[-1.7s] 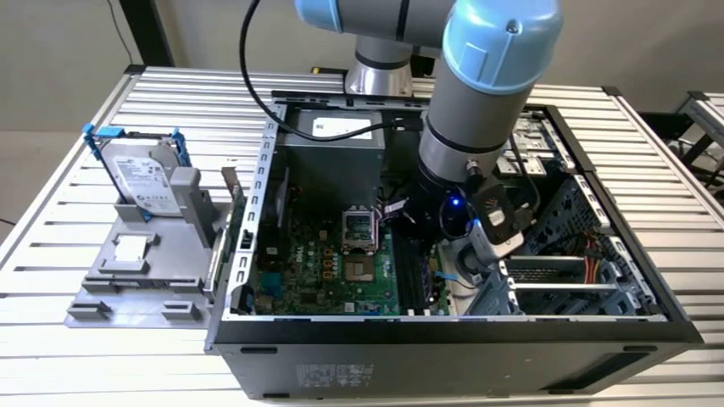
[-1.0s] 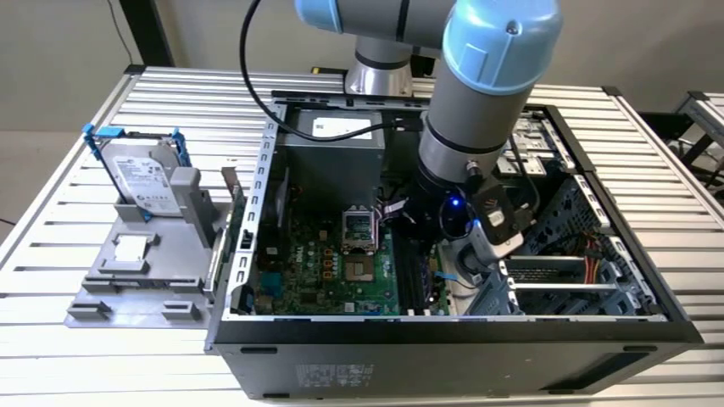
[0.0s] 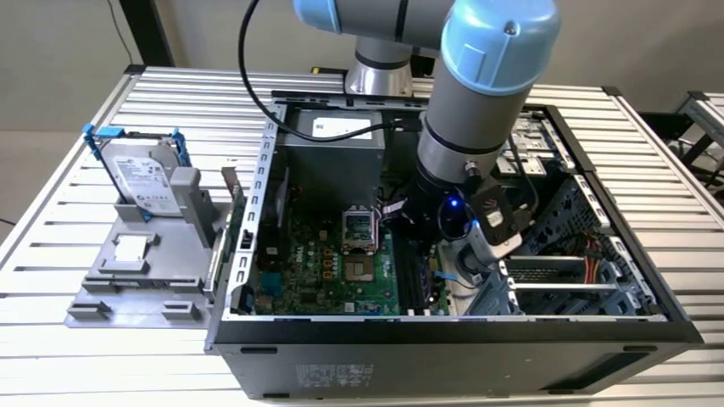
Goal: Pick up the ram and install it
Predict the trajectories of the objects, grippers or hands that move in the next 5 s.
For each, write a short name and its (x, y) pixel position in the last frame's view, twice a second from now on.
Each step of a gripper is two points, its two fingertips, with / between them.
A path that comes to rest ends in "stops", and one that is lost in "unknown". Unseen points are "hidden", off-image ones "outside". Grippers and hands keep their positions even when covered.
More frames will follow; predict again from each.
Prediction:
gripper: (420, 251)/(420, 251) (420, 251)/(420, 251) (420, 251)/(420, 251) (419, 252)/(419, 252) (419, 253)/(419, 253) (418, 254)/(418, 254) (418, 254)/(418, 254) (451, 249)/(390, 249) (455, 240)/(392, 240) (458, 234)/(394, 234) (424, 239)/(424, 239)

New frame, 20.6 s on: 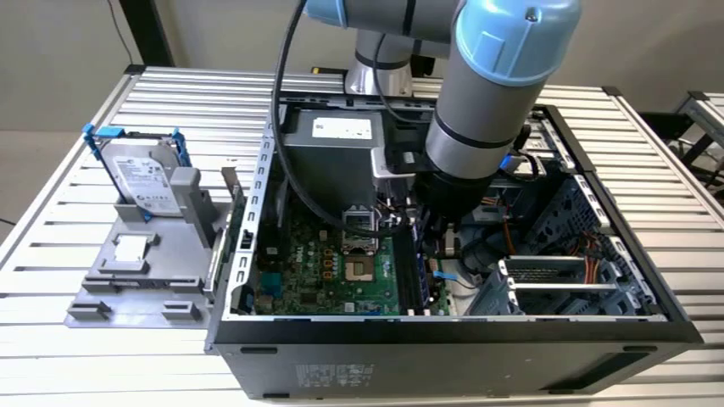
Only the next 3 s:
gripper: (423, 249)/(423, 249) (422, 252)/(422, 252) (421, 255)/(421, 255) (422, 250)/(422, 250) (426, 240)/(426, 240) (430, 230)/(430, 230) (434, 219)/(434, 219)

